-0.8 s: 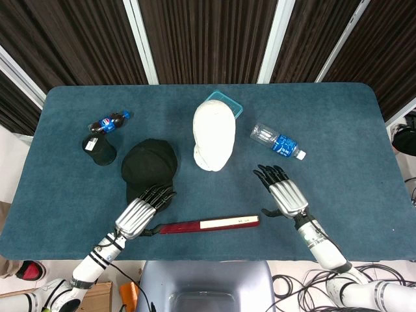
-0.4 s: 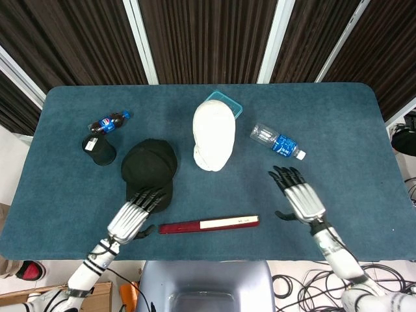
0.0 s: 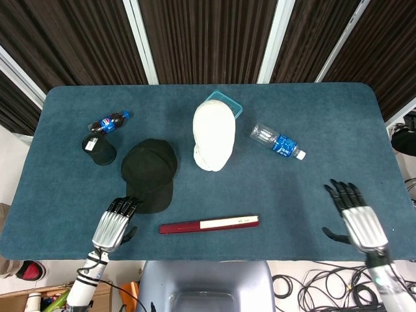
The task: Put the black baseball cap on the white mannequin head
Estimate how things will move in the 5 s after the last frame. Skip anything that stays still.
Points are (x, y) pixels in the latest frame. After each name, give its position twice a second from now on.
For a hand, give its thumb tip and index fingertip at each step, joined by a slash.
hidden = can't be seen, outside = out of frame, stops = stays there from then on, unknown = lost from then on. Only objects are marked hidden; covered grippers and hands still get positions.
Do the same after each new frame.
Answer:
black baseball cap: (150, 174) (150, 174) (150, 174) (150, 173) (147, 172) (136, 153) (137, 111) (171, 93) (204, 103) (215, 125) (216, 135)
left robot hand: (136, 227)/(142, 201) (141, 218)/(147, 200) (145, 209)/(152, 198) (146, 204)/(152, 197) (139, 202)/(144, 196) (122, 186)/(126, 183) (125, 149)/(130, 144) (162, 129)/(168, 123) (200, 138)/(207, 134) (215, 159)/(223, 153) (208, 173)/(221, 158)
right robot hand: (323, 228)/(324, 185) (332, 233)/(334, 189) (338, 236)/(340, 192) (339, 237)/(340, 193) (340, 238)/(342, 193) (341, 238)/(343, 194) (342, 239)/(343, 194) stops

